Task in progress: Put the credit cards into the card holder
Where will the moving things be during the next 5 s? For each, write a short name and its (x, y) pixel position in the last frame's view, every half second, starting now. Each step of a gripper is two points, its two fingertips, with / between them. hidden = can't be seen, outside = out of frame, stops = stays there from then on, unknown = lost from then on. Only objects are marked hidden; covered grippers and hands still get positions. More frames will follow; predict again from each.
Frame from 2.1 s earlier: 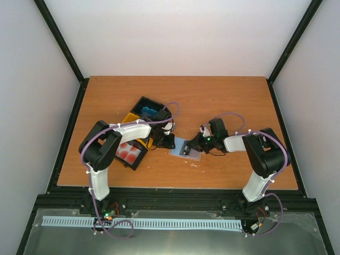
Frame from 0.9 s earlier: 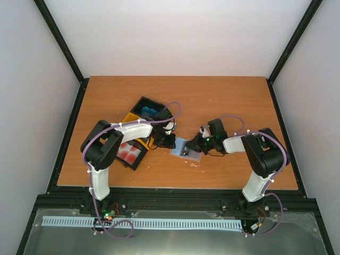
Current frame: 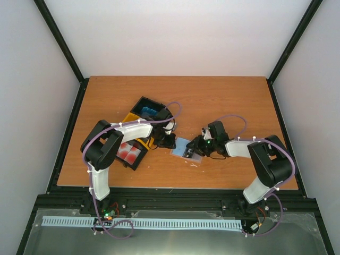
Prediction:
black VIP card: (189, 151) (189, 151) (189, 152) (190, 151) (188, 149) (184, 148) stops
robot's left gripper: (171, 147)/(175, 148) (172, 147)/(176, 148) (172, 148)/(176, 148) (172, 148)/(176, 148) (172, 148)/(176, 148) (172, 148)/(176, 148) (172, 148)/(176, 148) (172, 148)/(176, 148) (169, 146)/(175, 147) (167, 133)/(176, 135) (152, 146)/(161, 148)
robot's right gripper: (187, 146)/(190, 149) (190, 150)/(192, 152) (191, 151)/(193, 152) (195, 150)/(195, 150) (192, 149)/(192, 149) (188, 148)/(188, 148) (185, 147)/(187, 148) (186, 145)/(189, 147) (187, 141)/(194, 144) (194, 135)/(203, 138) (194, 137)/(203, 140)

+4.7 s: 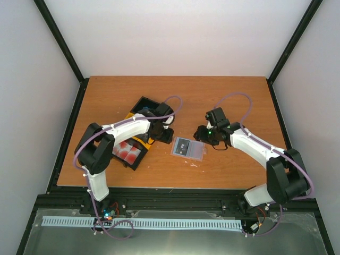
blue credit card: (149, 112) (149, 112) (150, 114) (151, 115) (151, 115) (148, 122) (147, 124) (147, 125) (147, 125) (148, 126) (148, 128)
black and yellow three-bin card tray: (140, 133) (135, 131) (134, 130) (133, 130) (133, 130) (129, 135) (127, 137) stops
robot's left gripper: (162, 139)/(172, 141) (145, 143)/(155, 144) (148, 134)/(159, 135) (151, 113)/(156, 113) (148, 117)/(153, 117) (144, 125)/(151, 125) (147, 121)/(153, 122) (147, 121)/(153, 121) (150, 122)/(155, 123) (151, 124)/(155, 123) (153, 123)/(155, 123)
robot's right gripper: (194, 136)/(203, 139) (193, 139)/(202, 141) (192, 137)/(201, 140) (194, 137)/(203, 139) (194, 133)/(203, 134) (192, 134)/(201, 136) (180, 135)/(189, 135) (166, 136)/(175, 134) (159, 139)/(168, 137) (157, 136)/(165, 134) (157, 136)/(165, 134)

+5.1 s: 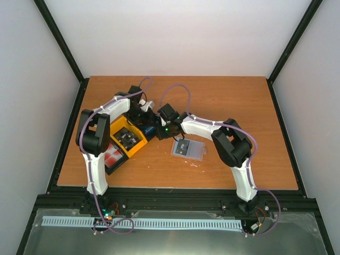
blue credit card: (148, 128) (148, 128) (149, 124) (157, 108) (155, 105) (143, 106) (136, 103) (136, 103) (141, 106) (162, 131) (174, 146)
robot's left gripper: (153, 127)/(156, 126) (153, 127)/(154, 127) (151, 119)/(152, 119) (157, 100)/(158, 100) (154, 101)/(154, 101) (141, 103)/(142, 102) (134, 100)/(134, 100) (134, 100)/(135, 100) (139, 102)/(139, 102) (165, 134)/(166, 134) (174, 142)/(174, 142)
robot's right gripper: (157, 136)/(165, 134) (158, 137)/(166, 135) (161, 127)/(170, 125) (183, 120)/(194, 121) (190, 136)/(202, 136) (179, 142)/(192, 140) (174, 146)/(186, 142) (175, 146)/(185, 143) (176, 142)/(187, 140) (192, 152)/(202, 153) (198, 156)/(207, 158)

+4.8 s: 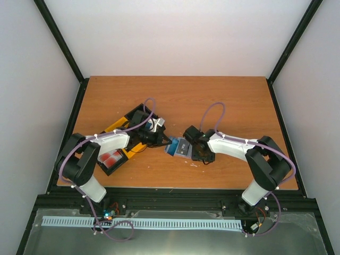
pink card holder with clear sleeves: (189, 149) (189, 149) (189, 149) (189, 149) (189, 149) (190, 149) (188, 149) (185, 149) (182, 149) (180, 149) (177, 149)
black VIP card: (183, 147) (183, 147) (183, 147) (183, 147) (183, 147) (184, 147) (182, 147) (179, 147) (176, 148) (174, 148) (172, 148)
blue credit card: (172, 146) (179, 146) (184, 145) (187, 146) (189, 147) (191, 148) (190, 148) (186, 148) (185, 148) stops
robot's left gripper: (171, 143)/(172, 143) (181, 142)/(181, 142) (184, 142)/(184, 142) (187, 144)/(187, 144) (187, 144)/(188, 144) (190, 146)/(190, 146) (189, 148)/(192, 147) (183, 147)/(191, 145) (178, 147)/(187, 145) (178, 149)/(186, 148) (179, 150)/(187, 150)
robot's right gripper: (198, 157)/(207, 158) (199, 152)/(207, 154) (199, 154)/(206, 156) (199, 154)/(206, 156) (199, 154)/(205, 156) (199, 154)/(205, 156) (199, 154)/(205, 156) (198, 153)/(204, 155) (194, 152)/(200, 154) (193, 152)/(198, 154) (191, 152)/(195, 153)

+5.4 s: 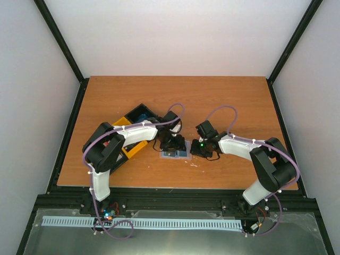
pink card holder with clear sleeves: (176, 149) (176, 149) (175, 149) (175, 149) (175, 149) (175, 149) (175, 149) (177, 149) (179, 148) (182, 149) (183, 149)
black VIP card: (170, 149) (170, 149) (169, 149) (169, 149) (169, 149) (169, 149) (169, 149) (174, 148) (179, 147) hidden hidden
robot's left gripper: (175, 151)/(186, 150) (176, 150)/(185, 150) (174, 150)/(184, 150) (177, 149)/(187, 149) (154, 148)/(170, 147) (153, 150)/(168, 148) (158, 147)/(172, 144) (163, 146)/(174, 143) (170, 146)/(179, 143) (174, 147)/(181, 144) (179, 147)/(186, 145)
robot's right gripper: (191, 152)/(196, 153) (191, 151)/(195, 153) (191, 151)/(195, 153) (191, 151)/(195, 153) (192, 147)/(201, 148) (188, 145)/(198, 145) (190, 150)/(197, 150) (190, 150)/(197, 150) (190, 150)/(197, 150) (189, 148)/(195, 149) (190, 147)/(196, 147)

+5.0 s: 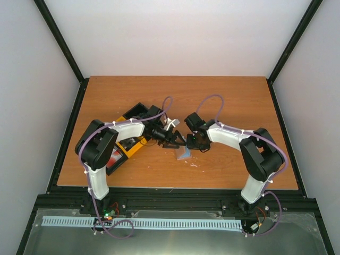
robot's left gripper: (179, 147)/(186, 144) (181, 147)/(187, 145) (181, 148)/(185, 148) (179, 148)/(183, 148) (175, 146)/(180, 145) (172, 148)/(178, 146) (174, 147)/(180, 145) stops
robot's right gripper: (190, 146)/(196, 147) (196, 146)/(200, 146) (194, 145)/(195, 145) (187, 146)/(188, 146) (186, 149)/(187, 149) (186, 148)/(186, 148) (189, 146)/(189, 146) stops

